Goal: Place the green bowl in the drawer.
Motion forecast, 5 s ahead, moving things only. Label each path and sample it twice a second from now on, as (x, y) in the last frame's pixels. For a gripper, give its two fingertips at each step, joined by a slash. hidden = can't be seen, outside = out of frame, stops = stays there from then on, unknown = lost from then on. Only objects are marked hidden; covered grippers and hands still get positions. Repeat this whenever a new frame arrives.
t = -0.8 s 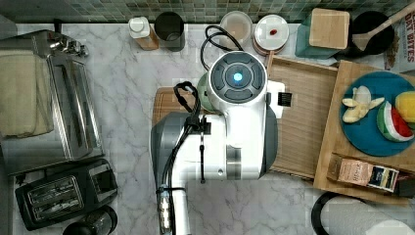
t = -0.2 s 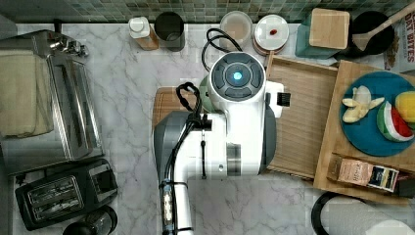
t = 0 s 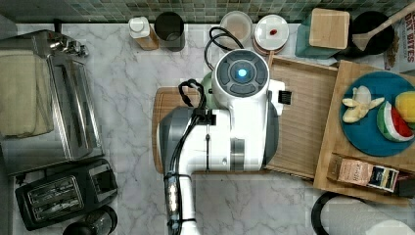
green bowl: (223, 90) (253, 87) (283, 92) (306, 105) (303, 105) (299, 105) (295, 110) (291, 116) (288, 121) stops
gripper: (236, 109)/(232, 104) (252, 112)/(250, 106) (291, 112)/(291, 106) (300, 125)/(302, 119) (302, 119)/(304, 114) (295, 124)/(296, 119) (291, 127)/(292, 122) (286, 137)/(287, 132) (284, 139)/(286, 131) (284, 147)/(289, 123) (285, 145)/(291, 119)

